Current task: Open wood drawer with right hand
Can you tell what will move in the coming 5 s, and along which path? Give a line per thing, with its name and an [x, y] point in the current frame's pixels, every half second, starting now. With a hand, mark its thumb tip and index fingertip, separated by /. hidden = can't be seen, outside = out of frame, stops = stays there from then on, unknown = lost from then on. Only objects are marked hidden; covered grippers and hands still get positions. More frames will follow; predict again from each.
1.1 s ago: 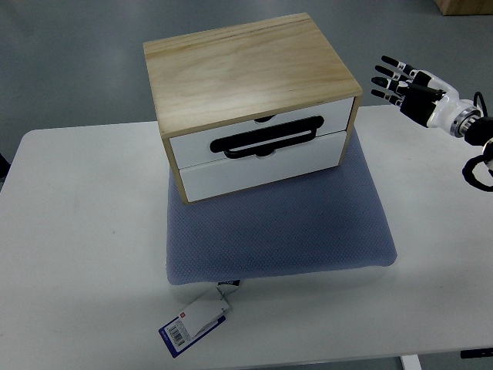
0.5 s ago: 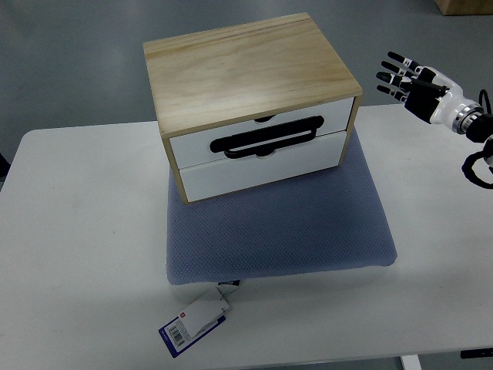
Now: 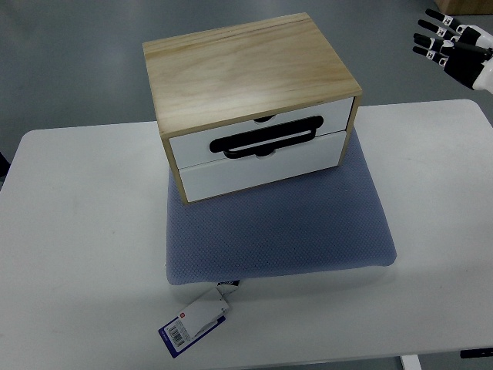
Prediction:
black and white five-fingered robot hand: [420, 40]/[426, 12] [452, 24]/[447, 1] [400, 81]/[365, 3] [337, 145]/[288, 75] [319, 168]/[265, 106] [308, 180]/[256, 123] [303, 187]/[258, 130] [302, 191]/[259, 135] [304, 194]/[261, 139] [309, 196]/[266, 142] [315, 200]/[272, 146]

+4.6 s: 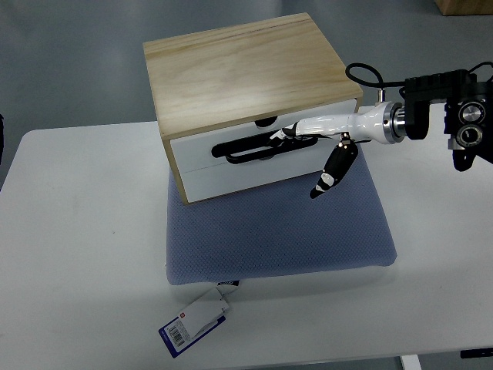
white-fronted wooden drawer with black handle: [263, 136] [265, 140] [266, 143] [267, 146] [269, 149] stops
black and white five-fingered robot hand: [310, 196]/[269, 143] [316, 201]/[273, 147] [322, 207]/[278, 151] [327, 212]/[283, 156] [335, 215]/[287, 160] [335, 220]/[286, 162] [336, 205]/[282, 146] [344, 153]/[296, 89] [376, 64]/[353, 15] [417, 36]/[400, 9] [413, 43]/[403, 23]

